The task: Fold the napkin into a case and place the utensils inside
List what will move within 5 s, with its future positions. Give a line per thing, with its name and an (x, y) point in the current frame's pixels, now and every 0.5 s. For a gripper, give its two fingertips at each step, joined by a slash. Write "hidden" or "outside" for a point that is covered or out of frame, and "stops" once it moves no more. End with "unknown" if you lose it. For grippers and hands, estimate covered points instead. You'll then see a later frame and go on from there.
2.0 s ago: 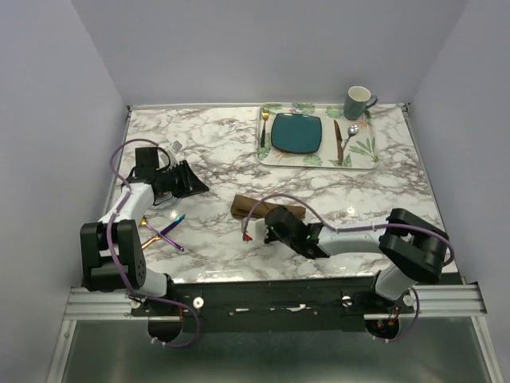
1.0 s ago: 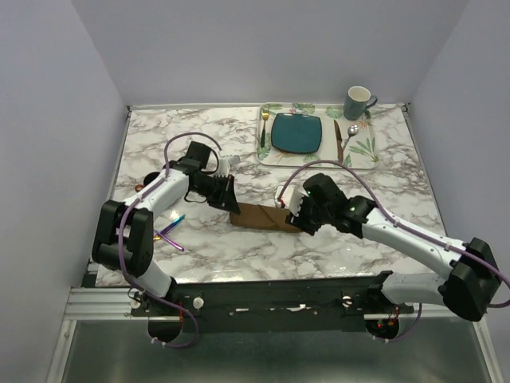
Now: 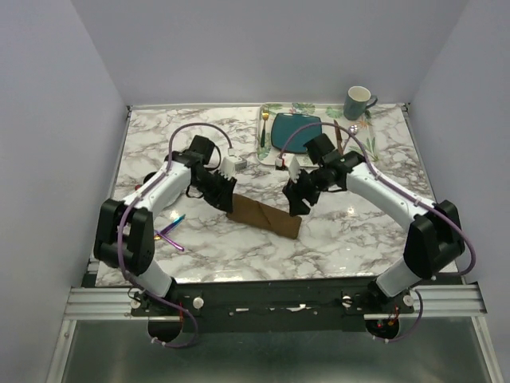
iridescent spoon: (160, 234) (160, 234) (160, 234) (160, 234) (160, 234) (160, 234) (160, 234) (160, 233) (168, 222) (218, 187) (262, 180)
robot's left gripper: (231, 211)/(233, 212) (230, 224)/(232, 226) (253, 204)/(255, 205) (216, 187)/(224, 193) (151, 217)/(163, 224) (146, 231)/(150, 243) (149, 219)/(149, 233) (155, 225)/(154, 231) (160, 221)/(160, 221) (208, 188)/(208, 188) (266, 189)/(266, 189)
robot's right gripper: (289, 216)/(295, 201) (289, 223)/(295, 212) (280, 251)/(285, 242) (283, 238)/(290, 222) (288, 224)/(299, 203) (287, 224)/(297, 205) (286, 225)/(297, 206) (287, 226)/(298, 208) (290, 227)/(301, 208) (294, 205)/(307, 188) (319, 184)/(330, 153)

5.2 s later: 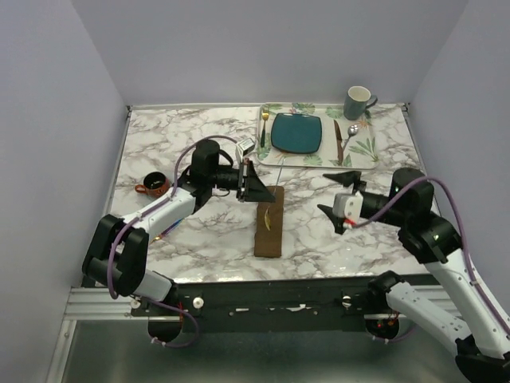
iridescent spoon: (275, 195) (285, 211) (289, 218) (289, 220) (287, 206) (286, 185) (291, 186) (290, 187) (291, 187) (284, 187) (278, 187)
robot's left gripper: (277, 198)/(277, 198) (288, 220)/(288, 220) (289, 224)/(289, 224) (289, 226)/(289, 226) (286, 221)/(287, 219) (212, 134)/(221, 132) (248, 156)/(257, 159) (271, 152)/(275, 153) (279, 155)/(279, 155) (271, 154)/(271, 154) (268, 157)/(268, 157)
robot's right gripper: (318, 203)/(322, 175) (298, 226)/(298, 216) (292, 218)/(293, 210) (288, 217)/(288, 215) (285, 215)/(285, 215) (282, 175)/(282, 175) (292, 188)/(292, 188) (289, 188)/(289, 188) (282, 189)/(291, 185) (294, 183)/(312, 181) (293, 190)/(304, 190)

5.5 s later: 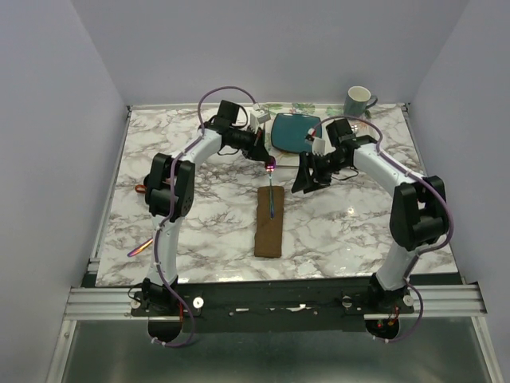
iridescent spoon: (271, 188) (272, 197) (272, 208) (273, 213) (273, 216) stops
robot's left gripper: (270, 160)/(270, 160) (271, 174)/(271, 174) (274, 183)/(274, 183) (276, 189)/(276, 189) (275, 193)/(275, 193) (276, 197)/(276, 197) (276, 198)/(278, 199) (246, 167)/(251, 172) (152, 218)/(161, 225) (148, 235)/(157, 244) (159, 238)/(160, 241)
robot's right gripper: (293, 190)/(304, 192) (289, 196)/(298, 199) (284, 195)/(291, 199) (285, 195)/(289, 197) (282, 196)/(287, 198) (283, 196)/(285, 197) (281, 195)/(286, 198) (287, 185)/(297, 186) (290, 179)/(304, 175) (291, 186)/(306, 183) (292, 189)/(307, 186)

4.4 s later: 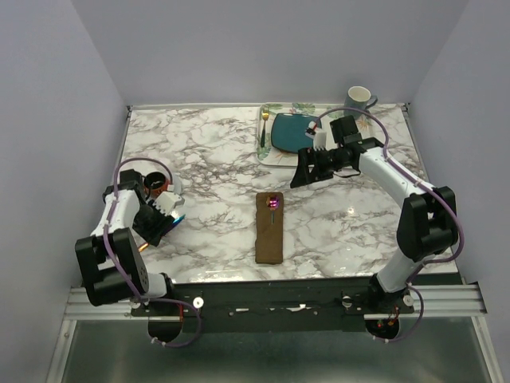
iridescent knife: (157, 235) (157, 235) (185, 226) (222, 202) (237, 199) (243, 195) (250, 188) (262, 192) (264, 200) (263, 206) (263, 213)
robot's left gripper: (149, 235)/(158, 244) (154, 236)/(158, 242) (184, 229)/(184, 229) (223, 206)/(223, 206) (237, 203)/(237, 203) (244, 199)/(244, 199) (252, 191)/(252, 191) (265, 195)/(265, 195) (265, 202)/(265, 202) (264, 210)/(264, 210) (264, 220)/(264, 220)
robot's right gripper: (291, 186)/(306, 182) (292, 189)/(307, 186) (292, 189)/(306, 186) (280, 180)/(292, 183) (254, 178)/(263, 183) (247, 174)/(256, 179) (264, 164)/(276, 169) (296, 167)/(311, 173) (302, 166)/(318, 170) stops

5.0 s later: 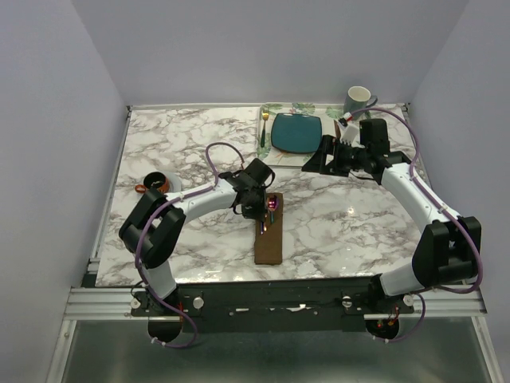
iridescent knife: (263, 213) (263, 219) (263, 221) (263, 221) (263, 221) (264, 221) (264, 222) (265, 224) (265, 228) stops
robot's left gripper: (264, 220)/(264, 220) (263, 225)/(264, 225) (251, 199)/(261, 199) (250, 175)/(251, 176) (255, 178)/(255, 179) (257, 185)/(257, 185) (261, 189)/(261, 189) (261, 196)/(261, 196) (264, 197)/(264, 197) (264, 202)/(264, 202) (259, 195)/(261, 203)
robot's right gripper: (304, 168)/(320, 171) (304, 169)/(320, 172) (302, 173)/(318, 177) (290, 192)/(301, 198) (278, 197)/(286, 201) (279, 200)/(281, 201) stops

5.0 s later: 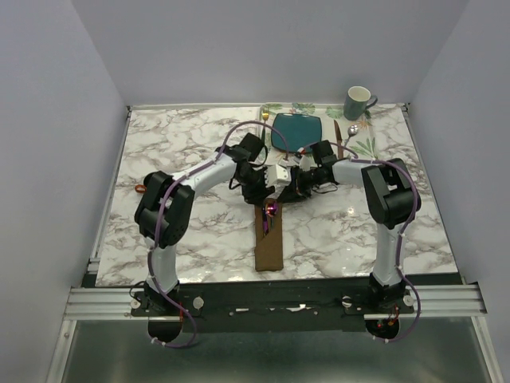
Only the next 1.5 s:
robot's left gripper: (260, 197)/(261, 205) (235, 149)/(249, 168) (209, 145)/(230, 154) (191, 194)/(214, 199)
robot's right gripper: (278, 200)/(280, 201) (278, 180)/(289, 182) (331, 170)/(353, 164) (339, 200)/(361, 194)

